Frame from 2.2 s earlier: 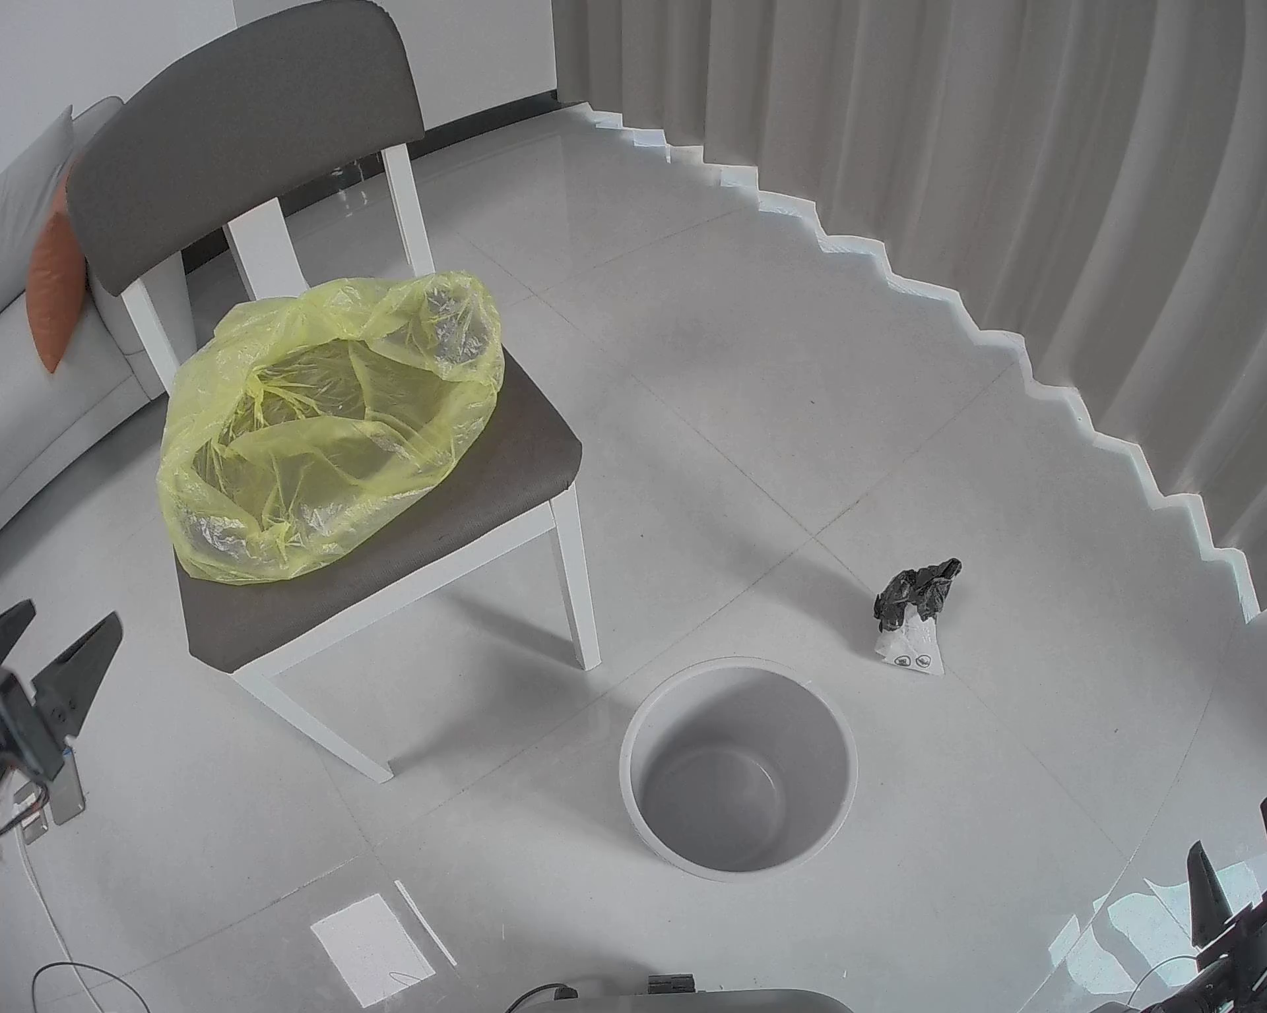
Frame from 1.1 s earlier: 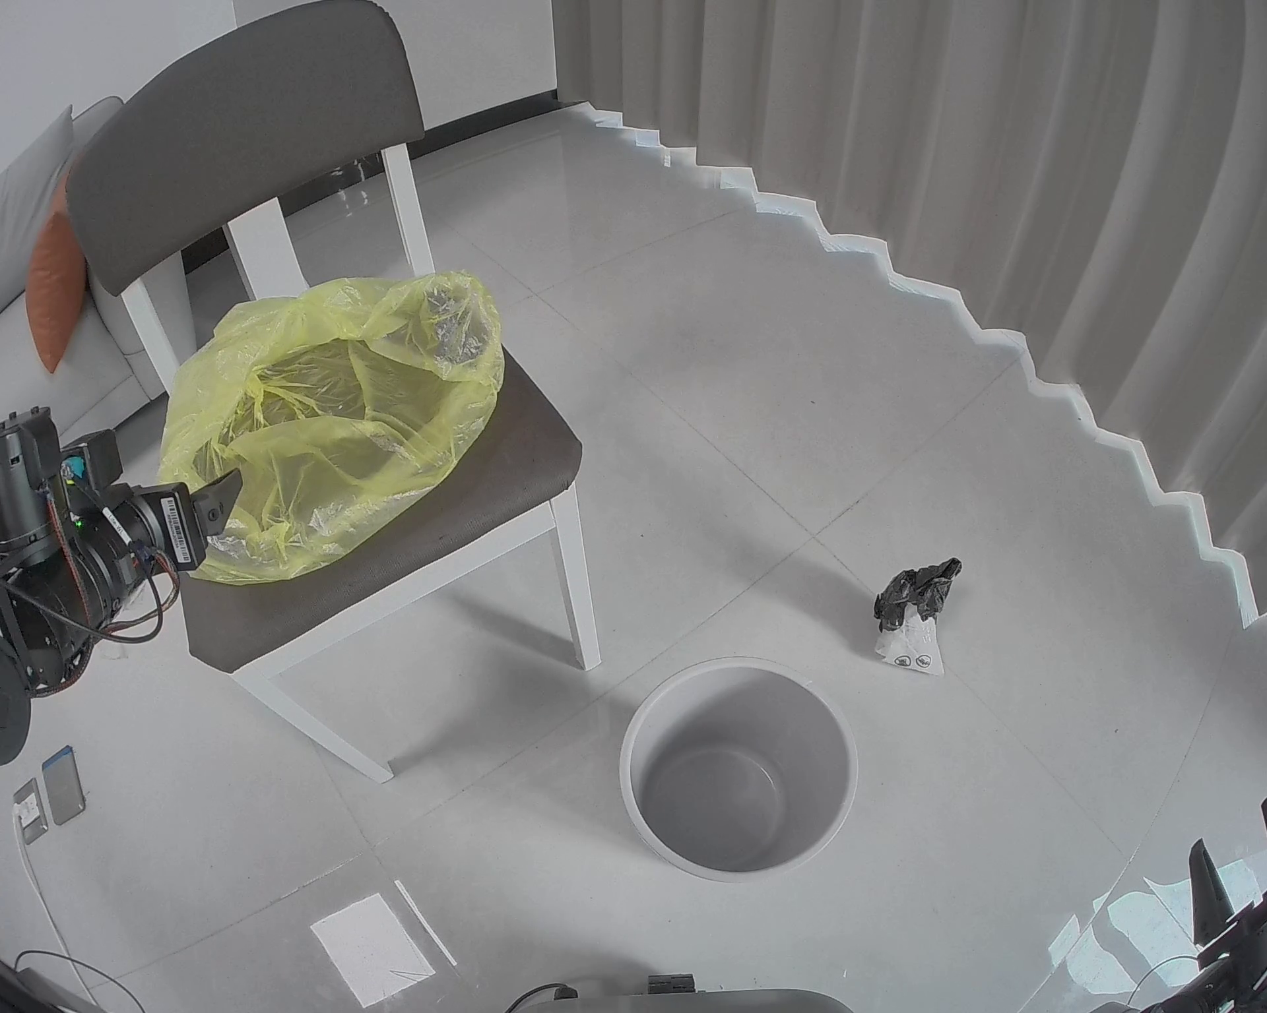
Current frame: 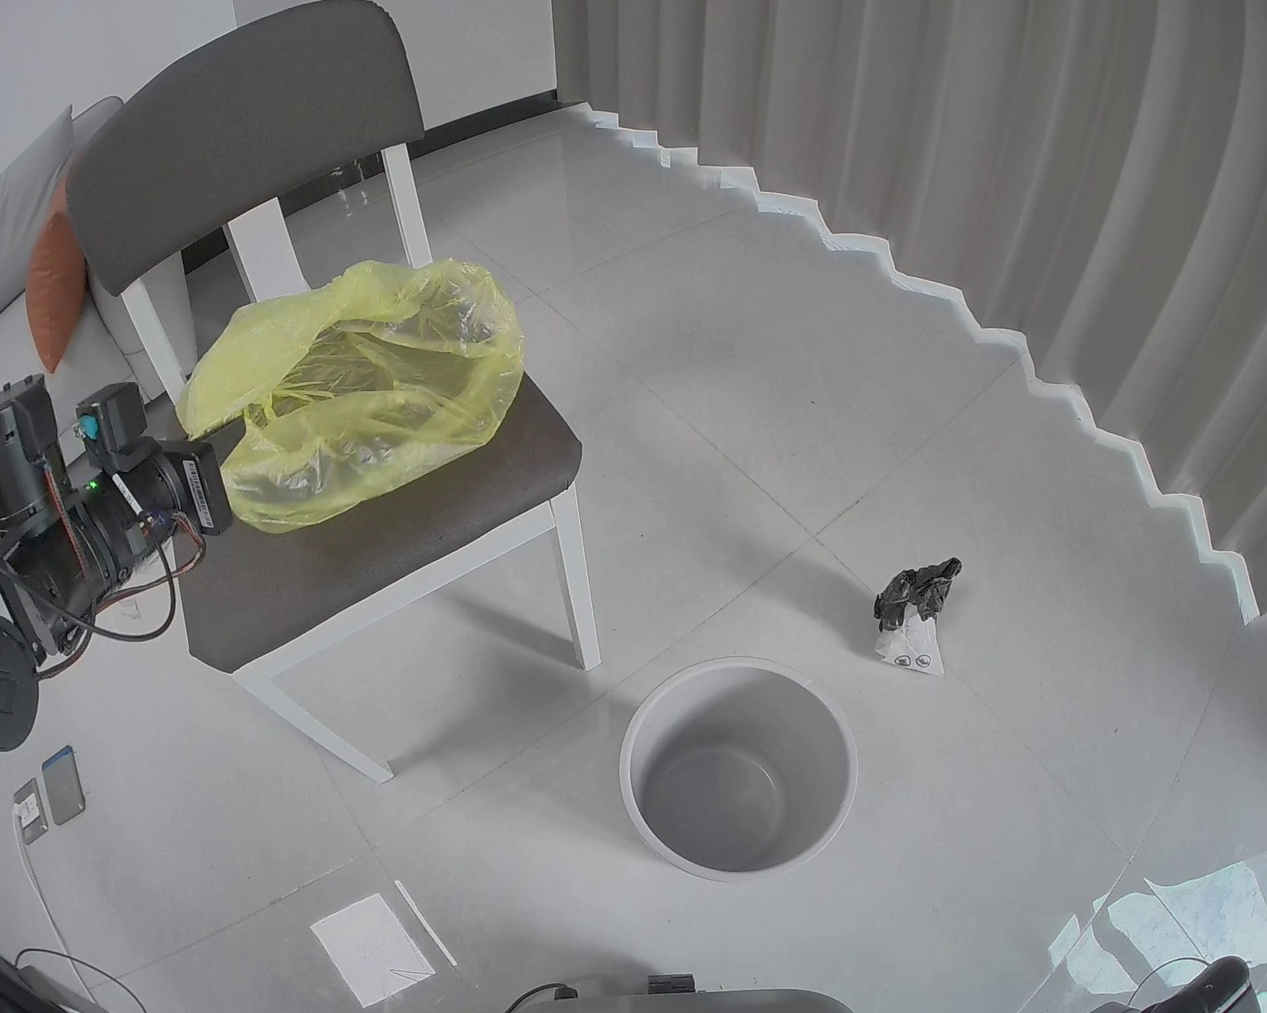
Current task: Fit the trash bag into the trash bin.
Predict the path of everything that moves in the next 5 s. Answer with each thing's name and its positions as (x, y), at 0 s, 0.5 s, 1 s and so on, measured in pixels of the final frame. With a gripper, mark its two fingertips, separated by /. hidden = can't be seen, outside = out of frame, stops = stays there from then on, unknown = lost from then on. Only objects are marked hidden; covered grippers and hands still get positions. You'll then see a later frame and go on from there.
yellow trash bag: (360, 392) (412, 392) (471, 447) (531, 502) (574, 554) (556, 594) (551, 607) (526, 568) (483, 545) (482, 543) (598, 592)
robot's left gripper: (239, 431)/(244, 431) (300, 349)/(304, 353) (347, 370)/(350, 380) (360, 418)/(362, 433) (322, 397)/(323, 415) (290, 394)/(290, 412) (282, 361)/(281, 379) (234, 267)/(232, 281) (207, 231)/(204, 244) (210, 260)/(207, 273) (347, 423)/(352, 430)
robot's right gripper: outside outside (1188, 335)/(1227, 340) (1105, 389)/(1144, 381) (1007, 432)/(1055, 418) (863, 544)/(928, 504) (900, 638)/(952, 570) (973, 757)/(1007, 659) (841, 695)/(891, 611) (829, 680)/(836, 670) (913, 687)/(916, 684)

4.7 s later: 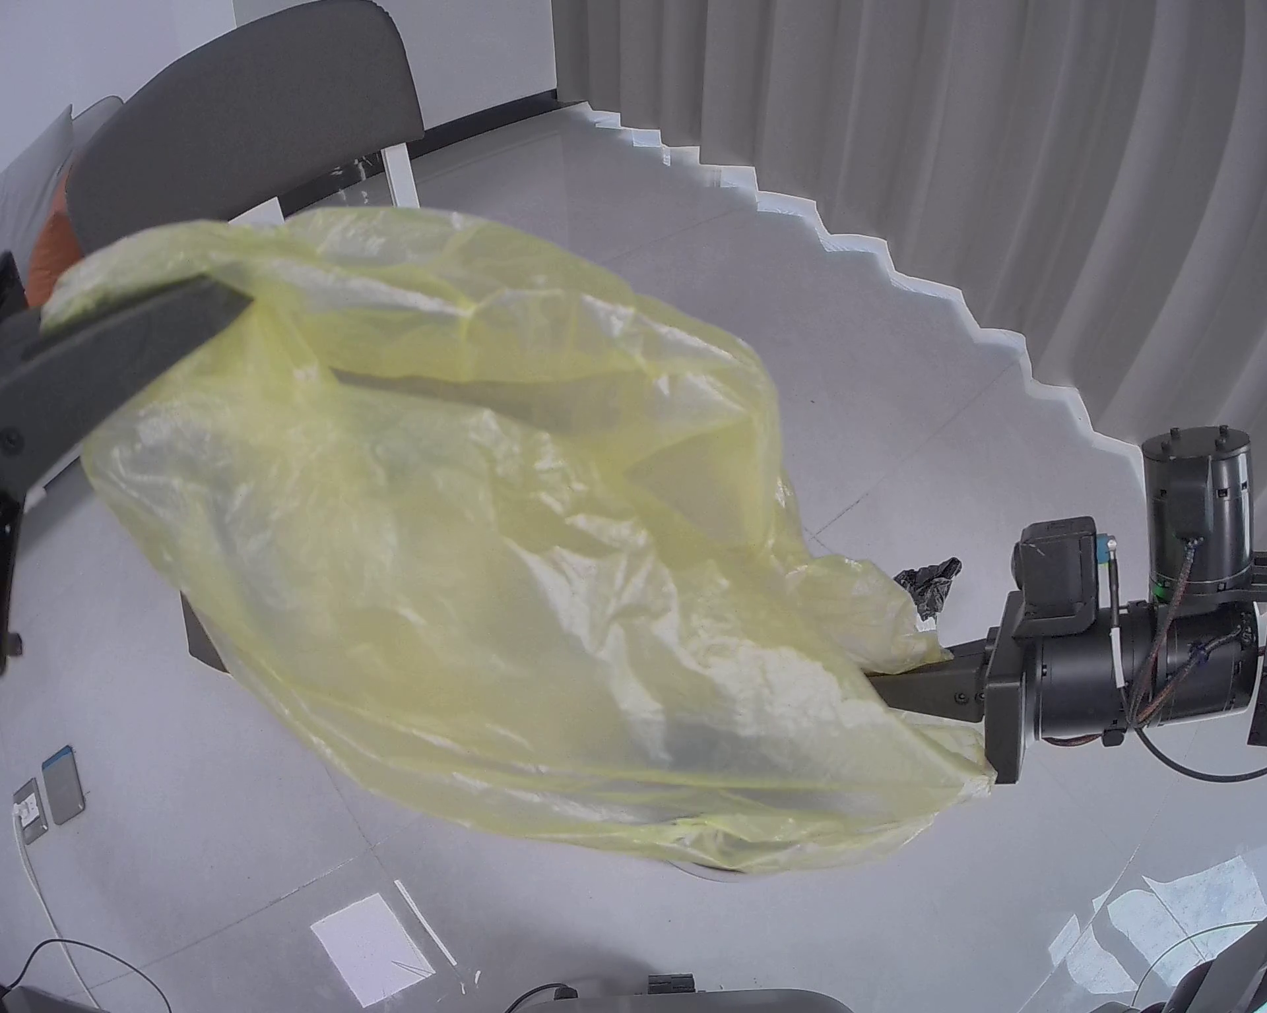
yellow trash bag: (491, 544) (669, 623) (812, 724) (796, 742) (787, 728) (776, 723) (762, 729) (747, 736) (738, 743) (737, 751) (737, 759)
robot's left gripper: (243, 293)/(242, 302) (422, 451)/(429, 454) (623, 678)/(630, 682) (661, 743)/(668, 746) (665, 737)/(671, 739) (680, 689)/(685, 690) (641, 676)/(646, 677) (599, 700)/(604, 701) (590, 731)/(595, 732) (589, 742)/(594, 744) (585, 762)/(590, 763)
robot's right gripper: (854, 682)/(857, 678) (947, 692)/(951, 689) (992, 684)/(995, 682) (930, 690)/(933, 689) (884, 701)/(887, 700) (883, 690)/(887, 688) (864, 679)/(867, 678) (854, 714)/(857, 713) (862, 748)/(864, 747) (859, 777)/(862, 776) (851, 787)/(854, 785)

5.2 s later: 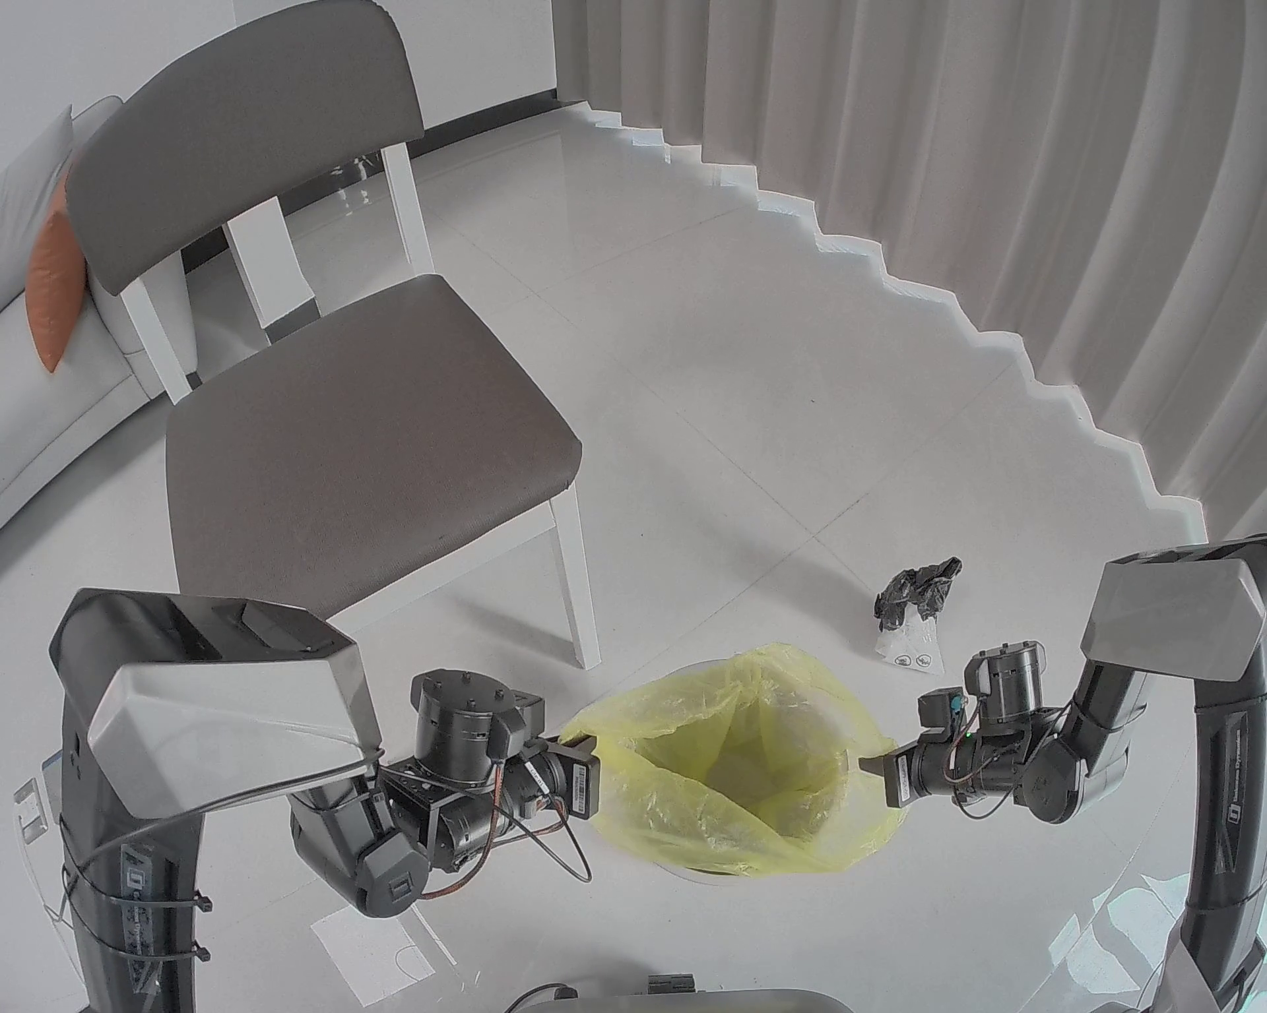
yellow trash bag: (737, 762) (730, 746) (725, 732) (732, 736) (732, 734) (725, 740) (723, 738) (719, 742) (719, 742) (719, 746) (719, 756)
robot's left gripper: (589, 741)/(594, 743) (582, 722)/(587, 723) (575, 695)/(580, 696) (589, 709)/(593, 710) (592, 693)/(597, 694) (569, 730)/(574, 731) (569, 717)/(574, 718) (528, 705)/(619, 727) (519, 689)/(612, 709) (511, 680)/(604, 699) (500, 682)/(594, 702)
robot's right gripper: (861, 762)/(864, 761) (866, 722)/(869, 721) (835, 731)/(897, 711) (874, 694)/(937, 675) (848, 694)/(915, 662) (774, 803)/(837, 742) (739, 870)/(795, 794) (716, 862)/(769, 788) (700, 861)/(751, 792) (725, 832)/(728, 828) (715, 884)/(717, 880)

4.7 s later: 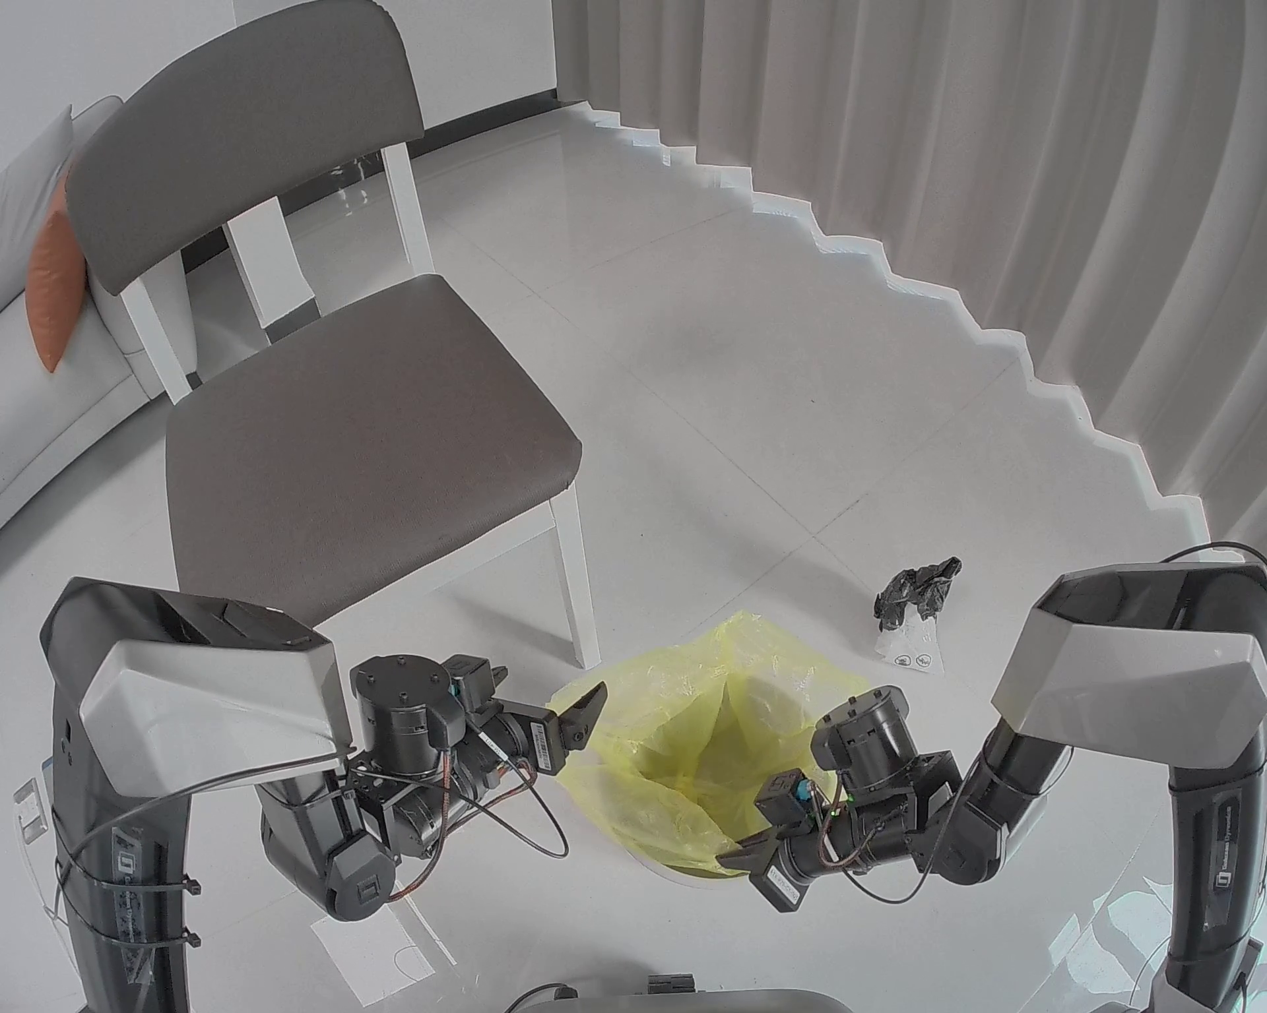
yellow trash bag: (719, 748) (719, 762) (715, 774) stops
robot's left gripper: (509, 676)/(602, 694) (498, 685)/(592, 705) (499, 682)/(594, 702) (498, 678)/(593, 697) (498, 678)/(592, 697) (498, 679)/(592, 696) (494, 677)/(588, 694) (498, 677)/(592, 694) (492, 662)/(588, 678) (492, 654)/(589, 669) (493, 650)/(590, 666)
robot's right gripper: (719, 860)/(722, 856) (708, 894)/(710, 890) (715, 914)/(718, 911) (722, 869)/(725, 866) (732, 898)/(735, 895) (725, 885)/(727, 881) (713, 895)/(746, 854) (726, 880)/(788, 808) (896, 753)/(963, 707) (879, 728)/(944, 695) (833, 760)/(898, 725)

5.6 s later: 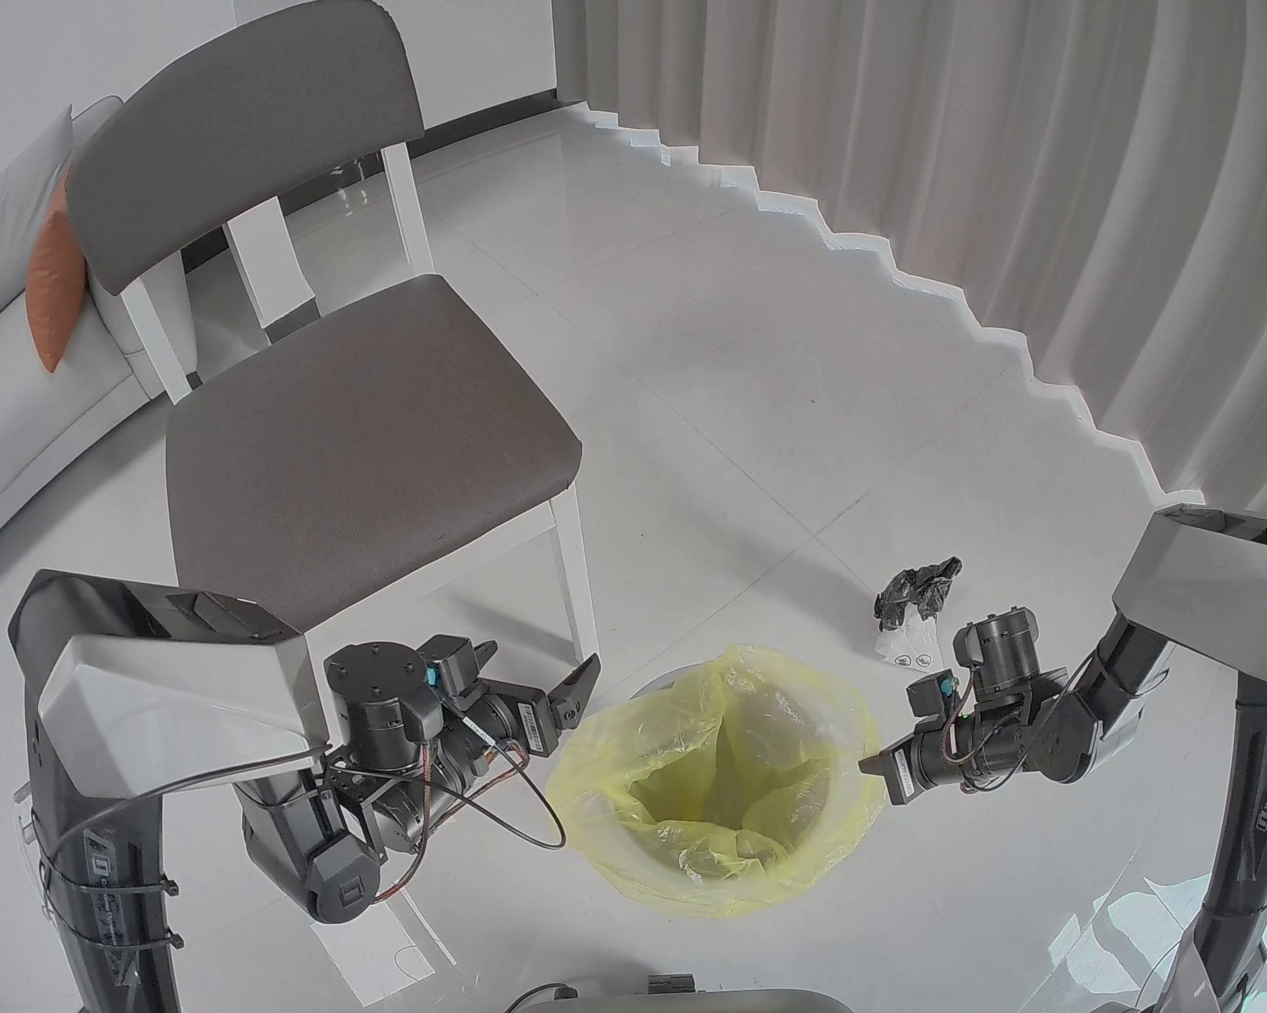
robot's left gripper: (498, 650)/(595, 667) (505, 652)/(602, 669) (507, 647)/(604, 664) (512, 711)/(603, 740) (533, 715)/(619, 747) (585, 726)/(603, 733) (588, 718)/(592, 719) (602, 724)/(606, 725) (608, 711)/(612, 712) (623, 691)/(627, 692) (608, 702)/(612, 703)
robot's right gripper: (862, 764)/(865, 762) (872, 780)/(874, 778) (845, 768)/(848, 766) (846, 776)/(849, 775) (846, 778)/(849, 776) (845, 777)/(848, 775) (846, 762)/(849, 760) (847, 774)/(850, 772) (849, 769)/(852, 768) (868, 734)/(871, 733) (875, 763)/(878, 762)

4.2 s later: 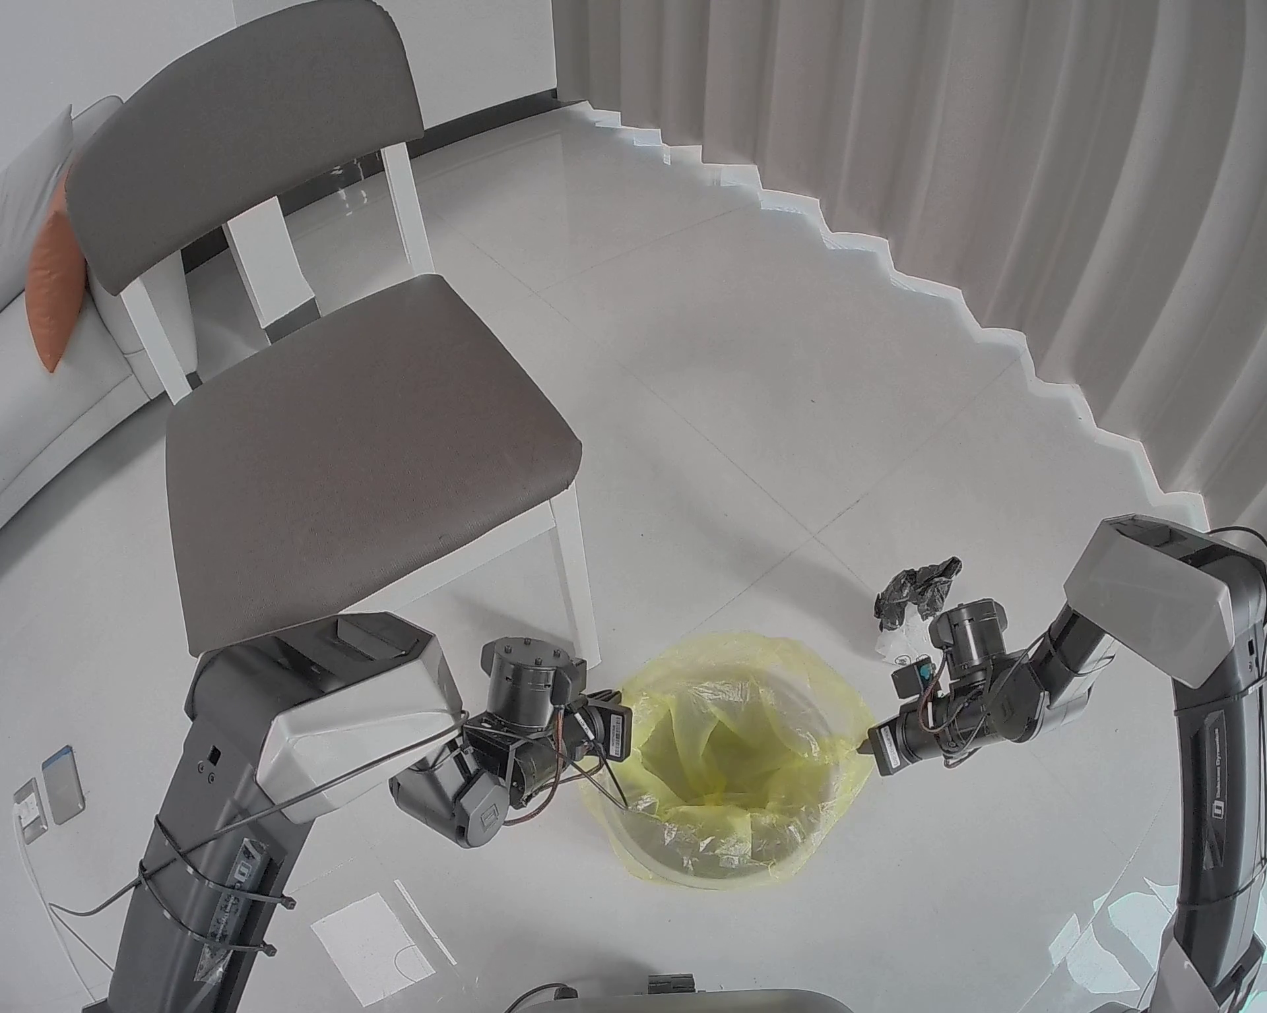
robot's left gripper: (614, 698)/(619, 699) (619, 696)/(623, 697) (603, 705)/(607, 706) (602, 699)/(606, 700) (604, 689)/(608, 690) (598, 698)/(603, 699) (548, 690)/(631, 705) (524, 684)/(607, 698) (524, 675)/(608, 690) (521, 658)/(607, 671) (521, 664)/(606, 678)
robot's right gripper: (859, 746)/(862, 745) (871, 747)/(873, 746) (876, 767)/(879, 766) (876, 764)/(882, 761) (890, 744)/(943, 720) (921, 712)/(975, 687) (908, 652)/(966, 632) (892, 683)/(948, 659) (911, 707)/(964, 679) (905, 706)/(958, 680) (882, 719)/(934, 696)

